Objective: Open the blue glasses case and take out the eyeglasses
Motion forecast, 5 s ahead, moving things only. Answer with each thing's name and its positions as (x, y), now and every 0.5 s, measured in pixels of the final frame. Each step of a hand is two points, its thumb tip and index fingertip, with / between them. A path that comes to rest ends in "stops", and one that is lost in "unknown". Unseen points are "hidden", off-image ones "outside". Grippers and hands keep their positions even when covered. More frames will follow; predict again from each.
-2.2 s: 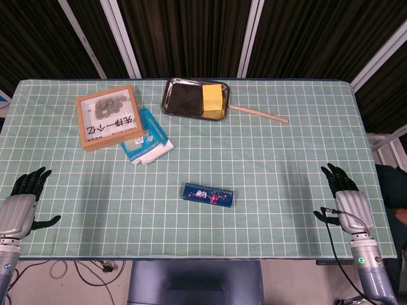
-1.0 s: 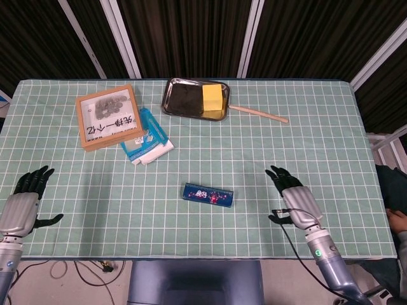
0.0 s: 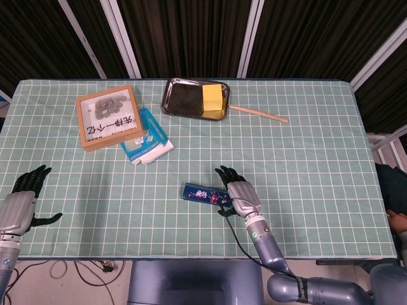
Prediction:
right robot hand: (218, 212)/(215, 169) (219, 207)/(218, 166) (220, 205)/(220, 164) (215, 207)/(214, 168) (206, 207)/(203, 177) (200, 205)/(197, 179) (197, 205)/(192, 179) (196, 204)/(190, 182) stops

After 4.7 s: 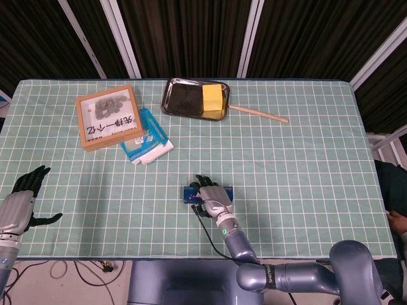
blue glasses case: (209, 194) (209, 193) (209, 192) (211, 192) (214, 191) (215, 189) (214, 187) (214, 180) stops
right robot hand: (196, 204)/(190, 185) (196, 203)/(190, 184) (197, 202)/(191, 184) (199, 200)/(193, 183) (203, 197)/(197, 181) (206, 194)/(201, 179) (208, 181)/(202, 165) (211, 174)/(202, 149) (216, 193)/(207, 170) (216, 207)/(204, 187) (210, 211)/(198, 191)

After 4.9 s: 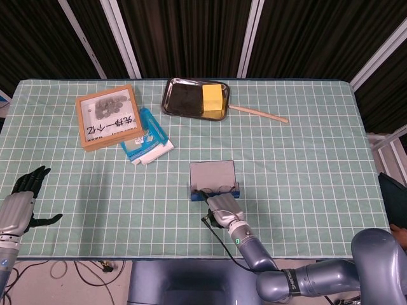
blue glasses case: (214, 180) (214, 180) (209, 187) (210, 193) (218, 196) (231, 196) (242, 193) (246, 190) (249, 187) stops
wire-frame eyeglasses: (215, 191) (215, 191) (215, 196) (220, 195) (228, 192) (237, 187) (243, 184) (245, 181) (247, 179) stops
right robot hand: (210, 211)/(198, 191) (209, 211)/(198, 192) (208, 217)/(200, 203) (219, 220)/(212, 211) (236, 217)/(232, 209) (253, 207)/(249, 196) (260, 198)/(258, 185) (263, 192)/(262, 178) (264, 187)/(263, 173) stops

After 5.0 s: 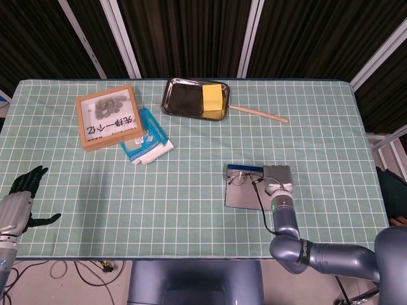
right robot hand: (265, 184)/(265, 171) (260, 177)/(258, 152) (256, 175)/(256, 157) (253, 174)/(253, 159) (253, 174)/(253, 161) stops

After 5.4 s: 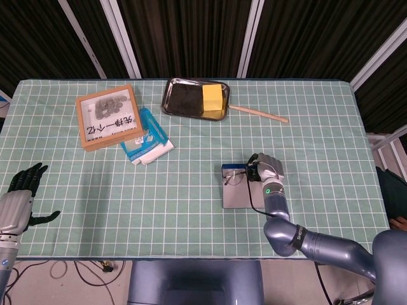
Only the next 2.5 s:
blue glasses case: (245, 186) (241, 178) (241, 173) (244, 172) (246, 166) (246, 157)
wire-frame eyeglasses: (244, 177) (239, 170) (240, 173) (244, 195) (246, 200) (246, 200)
right robot hand: (249, 171)/(249, 162) (245, 165)/(244, 155) (245, 162)/(243, 151) (247, 160)/(245, 150) (248, 155)/(247, 144) (245, 151)/(253, 126)

